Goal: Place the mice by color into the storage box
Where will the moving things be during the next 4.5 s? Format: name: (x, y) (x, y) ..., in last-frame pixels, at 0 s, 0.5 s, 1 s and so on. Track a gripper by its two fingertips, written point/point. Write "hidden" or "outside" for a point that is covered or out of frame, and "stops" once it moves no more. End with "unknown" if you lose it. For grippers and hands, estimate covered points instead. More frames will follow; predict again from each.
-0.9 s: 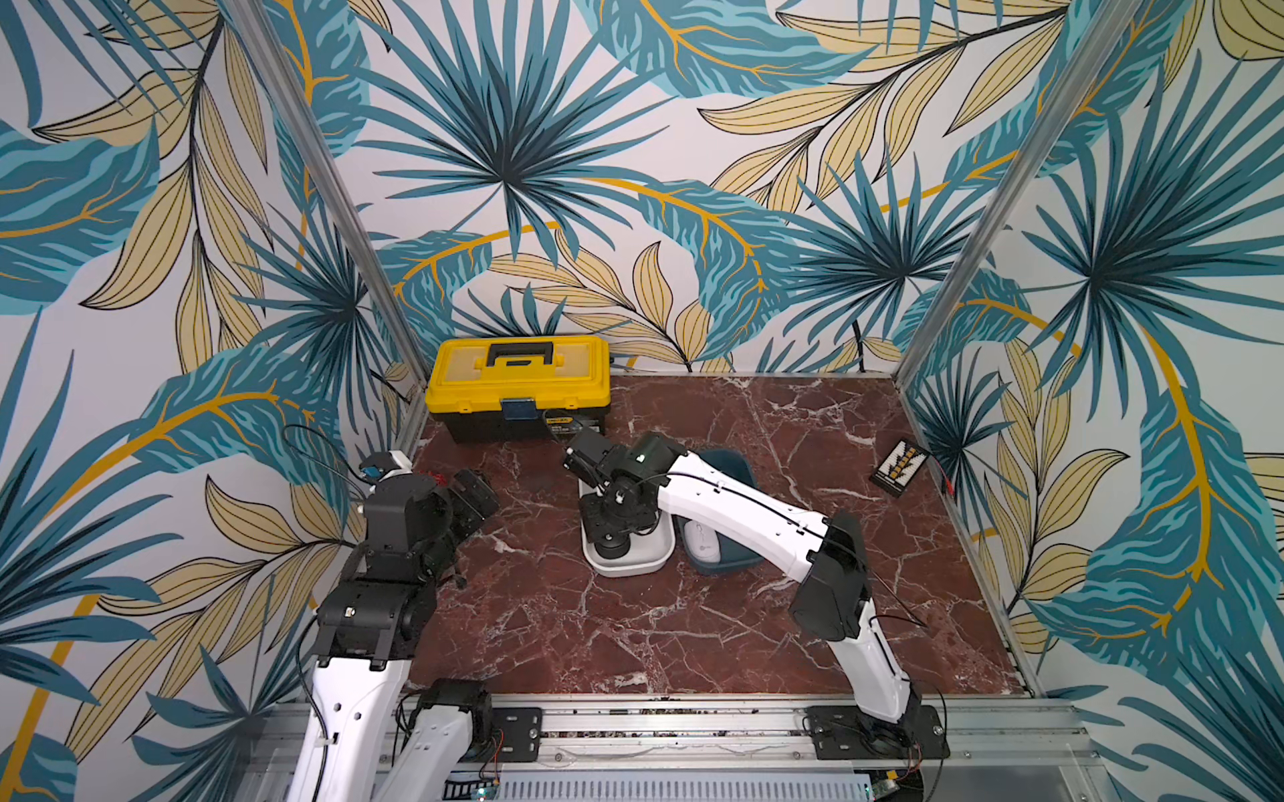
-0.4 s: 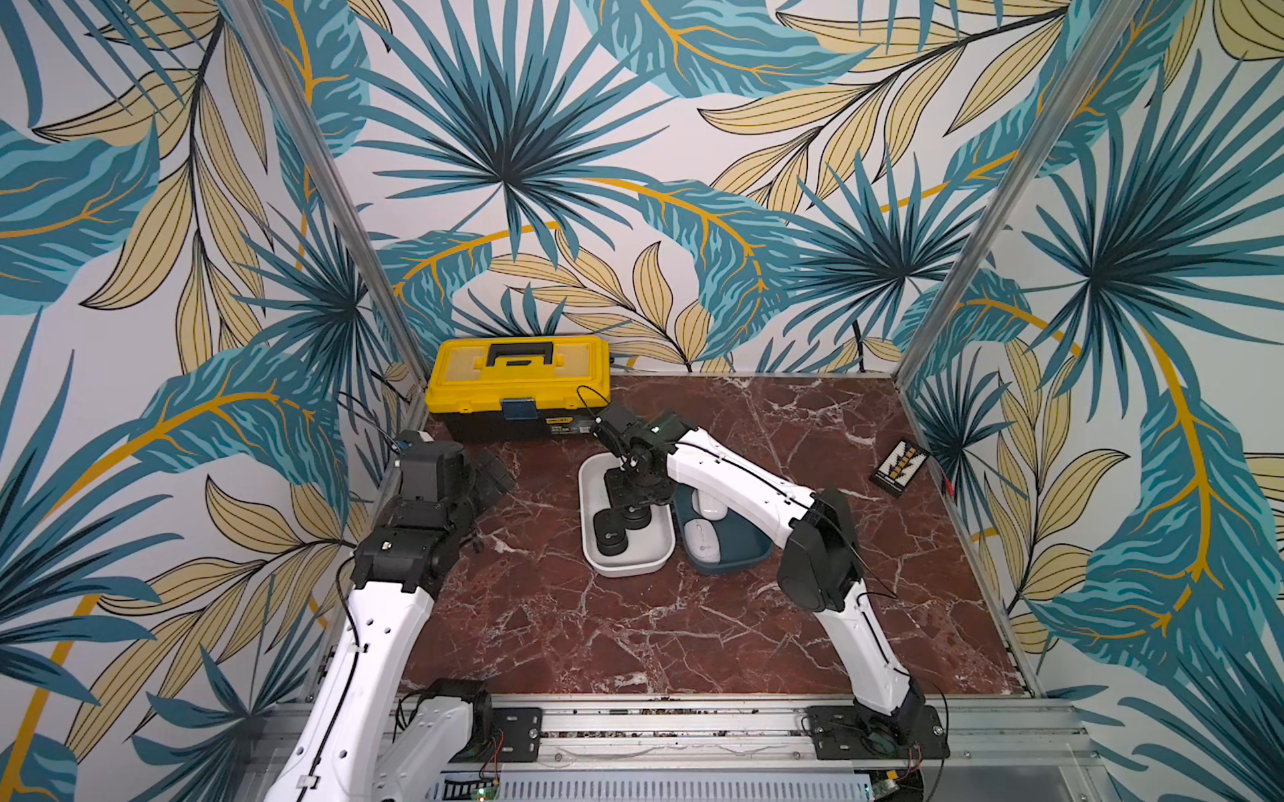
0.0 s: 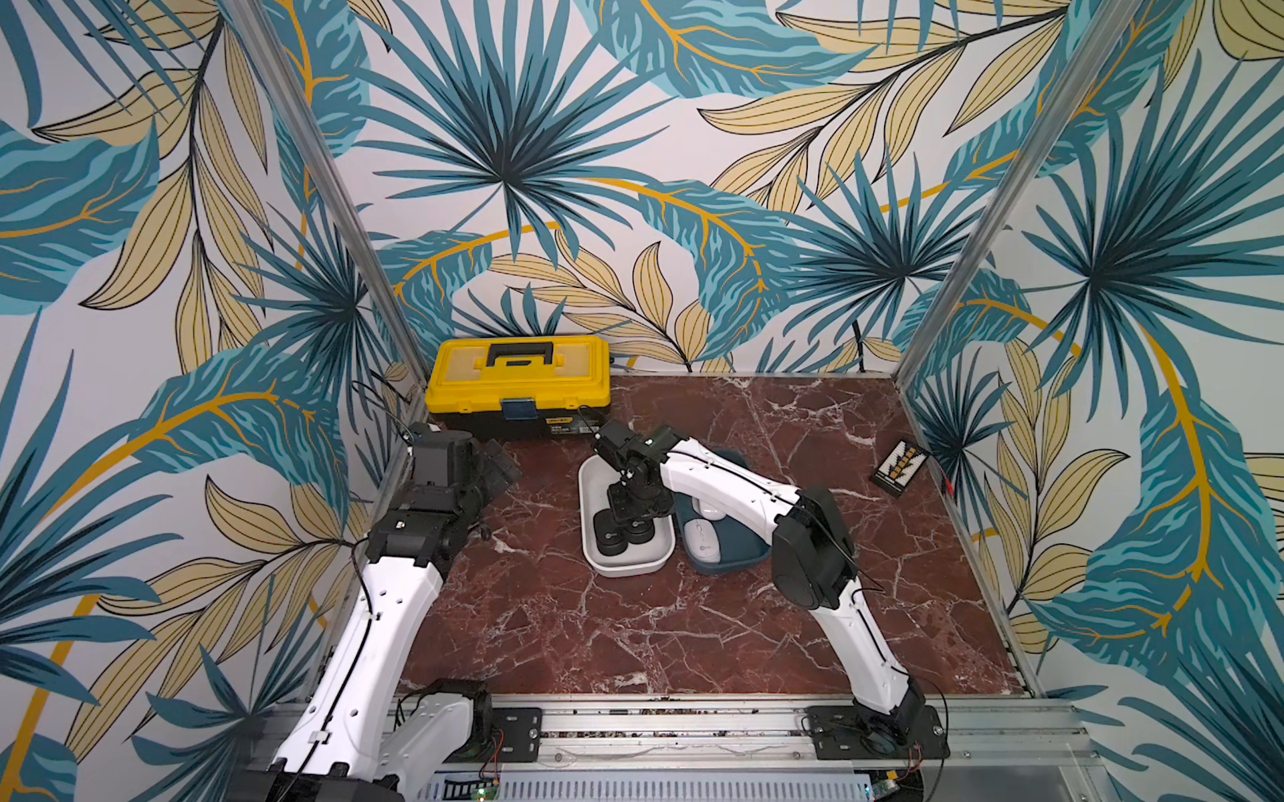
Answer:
robot's left gripper: (463, 488)/(506, 454) (478, 485)/(521, 453) (476, 469)/(524, 440) (509, 460)/(561, 448) (503, 474)/(554, 470) (489, 467)/(542, 463) (477, 463)/(530, 459) (483, 467)/(534, 466) (483, 480)/(533, 482) (478, 479)/(528, 480)
robot's right gripper: (620, 520)/(649, 514) (618, 525)/(650, 517) (627, 501)/(660, 493) (734, 430)/(770, 429) (810, 421)/(846, 424) (825, 462)/(863, 465) (826, 470)/(861, 475) stops

